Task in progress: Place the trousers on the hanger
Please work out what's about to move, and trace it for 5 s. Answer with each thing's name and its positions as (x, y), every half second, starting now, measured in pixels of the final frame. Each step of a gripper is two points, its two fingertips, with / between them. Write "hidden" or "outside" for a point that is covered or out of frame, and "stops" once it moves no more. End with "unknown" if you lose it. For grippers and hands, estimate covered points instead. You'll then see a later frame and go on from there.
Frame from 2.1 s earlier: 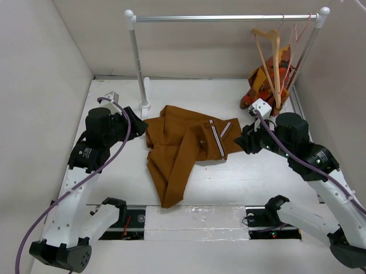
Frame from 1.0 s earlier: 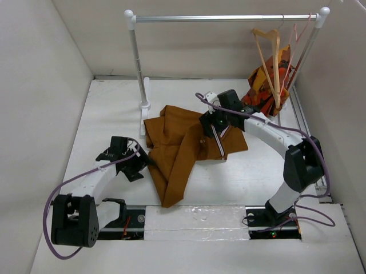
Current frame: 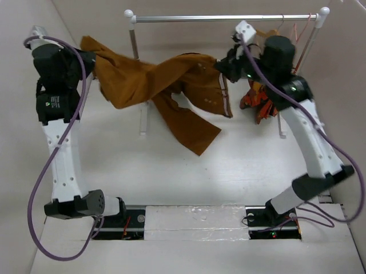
brown trousers: (166, 90) (173, 138) (181, 161) (181, 161) (182, 160) (189, 155) (196, 151) (200, 156) (201, 156) (202, 156) (203, 154)
robot's left gripper: (94, 55)/(95, 54) (87, 120)/(99, 105) (140, 120)/(156, 111) (152, 118)/(164, 106) (157, 122)/(165, 110) (158, 107)/(159, 106) (181, 100)/(183, 99) (191, 155)/(212, 159) (147, 116)/(159, 108) (164, 123)/(167, 121) (142, 99)/(144, 97)
robot's right gripper: (214, 65)/(214, 65) (222, 194)/(223, 193) (233, 167)/(233, 167) (259, 157)/(271, 164) (263, 152)/(267, 155) (267, 149)/(267, 149) (280, 139)/(280, 139) (294, 147)/(294, 147) (294, 152)/(294, 152) (293, 150)/(293, 150) (293, 148)/(293, 148)

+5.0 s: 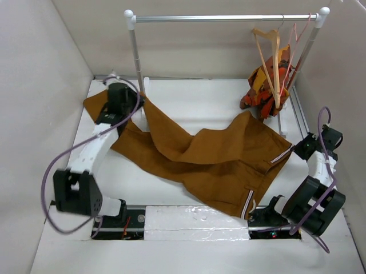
brown trousers: (203, 154) (208, 150) (205, 148) (205, 149) (208, 152) (189, 171) (186, 173) (186, 173) (202, 160) (207, 158) (207, 158)
robot's left gripper: (142, 98)/(143, 97) (105, 92)/(107, 90) (103, 129)/(114, 114) (104, 127)/(116, 112) (110, 124)/(124, 112) (108, 110)/(121, 98) (122, 118)/(134, 109) (134, 121)/(147, 114) (131, 130)/(144, 122) (107, 148)/(119, 136) (108, 152)/(115, 143)
robot's right gripper: (293, 148)/(293, 148) (298, 136)/(301, 139) (255, 136)/(255, 136) (203, 192)/(211, 183) (192, 189)/(192, 189) (202, 214)/(210, 200) (253, 150)/(267, 156) (263, 151)/(267, 154) (290, 135)/(294, 138) (270, 137)/(274, 139) (240, 167)/(247, 166)

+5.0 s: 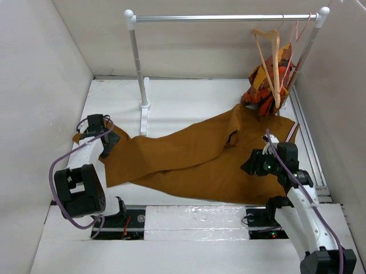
brown trousers: (207, 158) (207, 158) (207, 158) (207, 158) (207, 158) (207, 158) (206, 157) (203, 153) (198, 150) stops
robot's left gripper: (109, 152)/(117, 142) (107, 155)/(114, 147) (108, 151)/(111, 148) (105, 148)/(106, 147) (104, 148)/(107, 144) (105, 150)/(108, 147) (105, 149)/(106, 148) (90, 108)/(91, 106) (92, 93)/(93, 91) (86, 131)/(97, 121) (89, 149)/(94, 143)
robot's right gripper: (241, 166)/(248, 166) (235, 172)/(241, 170) (230, 176)/(236, 174) (229, 173)/(235, 170) (228, 172)/(233, 169) (227, 173)/(232, 169) (226, 173)/(231, 170) (225, 169)/(231, 166) (227, 165)/(233, 162) (231, 162)/(231, 162) (223, 168)/(229, 164)

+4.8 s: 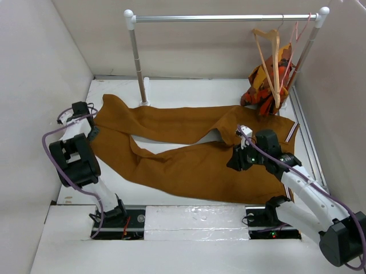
brown trousers: (198, 150) (197, 151) (196, 153) (194, 154) (192, 155) (191, 156) (191, 156) (193, 156) stops
robot's left gripper: (84, 149)/(92, 139) (88, 150)/(89, 149) (69, 181)/(73, 169) (99, 142)/(106, 130) (101, 137)/(102, 134) (93, 138)/(94, 137) (95, 135)/(95, 133) (95, 135)/(95, 133) (89, 124)/(94, 114) (92, 141)/(95, 136) (116, 161)/(118, 156)
robot's right gripper: (226, 165)/(229, 163) (222, 168)/(229, 164) (221, 174)/(228, 169) (221, 168)/(225, 165) (221, 163)/(229, 158) (267, 142)/(275, 145) (282, 144)/(293, 153) (302, 144)/(302, 144) (294, 125)/(304, 131) (229, 159)/(229, 159) (194, 177)/(194, 177)

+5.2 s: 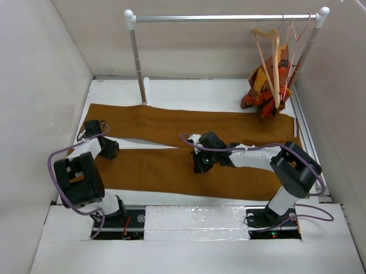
brown trousers: (193, 153) (193, 152) (193, 152) (193, 152) (194, 151) (198, 150) (203, 149) stops
robot's left gripper: (115, 155)/(117, 150) (99, 146)/(104, 138) (76, 176)/(77, 168) (77, 188)/(78, 179) (77, 179)/(77, 177) (82, 143)/(82, 141) (86, 123)/(87, 122) (103, 129)/(104, 127) (104, 134)/(106, 132) stops
robot's right gripper: (195, 171)/(195, 171) (195, 165)/(196, 164) (191, 170)/(196, 164) (205, 164)/(210, 160) (211, 160)/(216, 156) (233, 162)/(240, 160) (266, 164)/(272, 167) (287, 170)/(294, 174) (286, 161)/(293, 165) (290, 173)/(297, 181) (288, 178)/(293, 185)

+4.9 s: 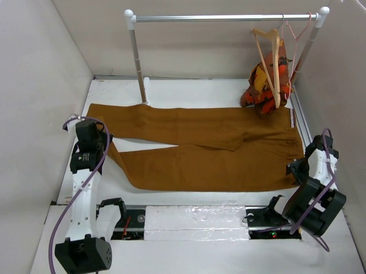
brown trousers: (202, 148) (202, 148) (202, 148) (202, 148) (202, 148) (202, 148) (206, 146) (207, 135) (205, 129) stops
robot's left gripper: (107, 135)/(108, 134) (106, 136)/(107, 135) (104, 134)/(105, 132) (109, 133)/(110, 131) (106, 133)/(107, 132) (103, 136)/(104, 135) (101, 130)/(102, 129) (90, 123)/(91, 121) (81, 105)/(82, 104) (89, 101)/(98, 94) (109, 126)/(122, 115)
robot's right gripper: (289, 176)/(294, 185) (289, 184)/(289, 184) (316, 173)/(316, 173) (307, 181)/(315, 191) (302, 180)/(307, 186) (303, 180)/(303, 180) (312, 169)/(312, 169) (325, 135)/(325, 135) (310, 107)/(310, 107) (299, 110)/(300, 110) (295, 134)/(303, 139)

